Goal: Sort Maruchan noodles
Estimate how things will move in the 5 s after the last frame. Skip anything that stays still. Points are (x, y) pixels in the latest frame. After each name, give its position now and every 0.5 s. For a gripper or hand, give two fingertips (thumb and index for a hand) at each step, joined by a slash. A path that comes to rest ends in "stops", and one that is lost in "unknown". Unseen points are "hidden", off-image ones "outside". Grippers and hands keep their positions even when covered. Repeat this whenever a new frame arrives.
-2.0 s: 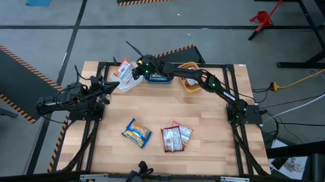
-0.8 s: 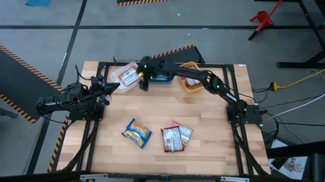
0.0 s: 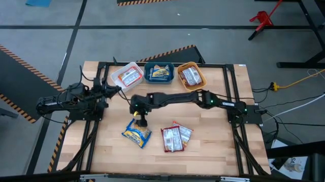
blue and yellow noodle packet: (137, 133) (137, 133) (137, 133) (139, 126) (137, 129) (137, 129) (141, 123) (150, 109) (154, 106) stops
robot's right gripper: (135, 124)/(134, 112) (137, 130)/(138, 119) (138, 127)/(138, 123) (138, 122)/(138, 122) (139, 108)/(139, 108) (137, 131)/(135, 125) (138, 129)/(136, 122) (147, 112)/(147, 106) (162, 101)/(164, 94) (163, 106)/(167, 100) (156, 104)/(161, 97)

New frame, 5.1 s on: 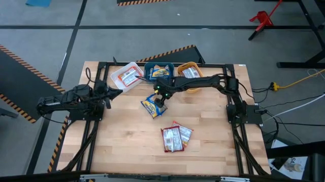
robot's left gripper: (123, 91)/(123, 91) (129, 99)/(129, 99) (131, 102)/(131, 102) (135, 110)/(135, 110) (139, 110)/(139, 110) (141, 108)/(141, 108) (141, 107)/(141, 107) (142, 105)/(142, 105) (142, 106)/(142, 106) (142, 109)/(142, 109) (140, 106)/(140, 106)
robot's right gripper: (156, 103)/(162, 95) (156, 107)/(162, 99) (154, 105)/(161, 97) (154, 104)/(160, 97) (153, 104)/(159, 97) (149, 104)/(156, 98) (148, 106)/(155, 101) (147, 107)/(153, 102) (148, 107)/(151, 104) (148, 107)/(150, 105) (146, 104)/(148, 102)

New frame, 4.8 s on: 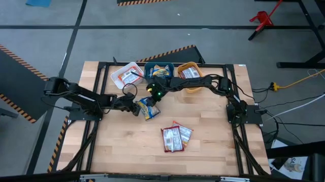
blue and yellow noodle packet: (148, 108) (147, 105) (147, 101) (159, 68) (164, 58) (165, 68) (163, 69) (162, 69) (160, 68) stops
human hand: outside outside outside outside (183, 176)/(188, 164) (184, 176)/(189, 164) (182, 174)/(190, 162) (179, 172)/(184, 161) (174, 169)/(178, 159) (171, 167)/(173, 157) (170, 169)/(173, 158)
robot's right gripper: (146, 106)/(149, 104) (145, 102)/(146, 101) (146, 98)/(147, 97) (159, 68)/(161, 66) (164, 57)/(164, 55) (166, 64)/(166, 62) (164, 65)/(164, 62) (164, 66)/(163, 64) (163, 66)/(162, 60) (159, 61)/(159, 54) (159, 67)/(160, 61)

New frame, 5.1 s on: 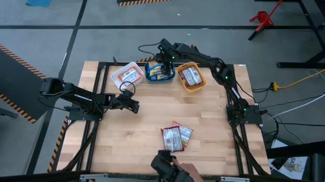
dark red noodle packet: (172, 139) (172, 139) (172, 139) (172, 139) (172, 139) (172, 140) (171, 137) (165, 123) (156, 103) (143, 84) (131, 66)
orange and white noodle packet: (181, 134) (181, 134) (181, 134) (181, 134) (181, 134) (181, 134) (180, 131) (179, 128) (179, 124) stops
human hand: (170, 169)/(173, 159) (174, 179)/(179, 172) outside outside outside outside outside outside outside outside outside
robot's left gripper: (139, 103)/(139, 103) (139, 103)/(139, 103) (141, 104)/(141, 104) (141, 104)/(141, 104) (141, 105)/(141, 105) (141, 106)/(141, 106) (141, 107)/(141, 107) (143, 110)/(143, 110) (140, 106)/(140, 106) (130, 100)/(130, 100) (126, 96)/(126, 96)
robot's right gripper: (160, 69)/(161, 63) (163, 69)/(164, 63) (178, 110)/(177, 104) (177, 128)/(175, 122) (173, 134)/(171, 123) (174, 137)/(172, 128) (172, 134)/(171, 132) (167, 126)/(167, 125) (158, 103)/(158, 101) (141, 78)/(142, 76) (135, 64)/(136, 63)

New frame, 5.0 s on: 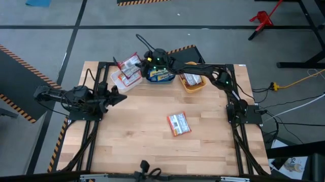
dark red noodle packet: (131, 66) (149, 60) (168, 54) (184, 54) (193, 63) (197, 69) (200, 78) (195, 76) (192, 74) stops
human hand: outside outside outside outside (219, 175)/(224, 166) (219, 181)/(223, 176) (215, 181)/(220, 177) (211, 179)/(213, 171) (208, 175)/(209, 164) (206, 171)/(207, 160) (204, 175)/(204, 166)
robot's left gripper: (126, 96)/(126, 96) (125, 96)/(125, 96) (125, 96)/(125, 96) (125, 94)/(125, 94) (126, 95)/(126, 95) (126, 95)/(126, 95) (126, 93)/(126, 93) (126, 91)/(126, 91) (126, 90)/(126, 90) stops
robot's right gripper: (135, 64)/(136, 63) (130, 65)/(131, 64) (153, 49)/(154, 47) (194, 54)/(194, 51) (194, 60)/(194, 58) (197, 67)/(196, 65) (200, 76)/(199, 74) (195, 74)/(194, 73) (193, 71)/(192, 69) (192, 65)/(191, 58) (181, 65)/(181, 58)

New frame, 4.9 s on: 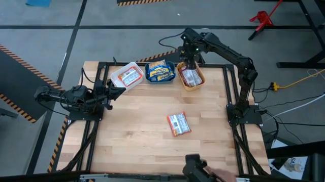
orange and white noodle packet: (179, 124) (179, 124) (179, 124) (179, 124) (176, 123) (175, 126) (170, 123) (163, 117) (152, 96) (140, 74) (132, 68)
human hand: (204, 175)/(204, 166) outside outside outside outside outside outside outside outside (154, 181)/(156, 176) (150, 180)/(152, 174)
robot's right gripper: (185, 61)/(184, 54) (187, 96)/(186, 91) (190, 122)/(191, 116) (190, 131)/(191, 123) (182, 130)/(185, 119) (181, 133)/(184, 122) (181, 127)/(182, 122) (175, 120)/(175, 120) (160, 97)/(160, 96) (150, 64)/(150, 64) (137, 64)/(137, 64)

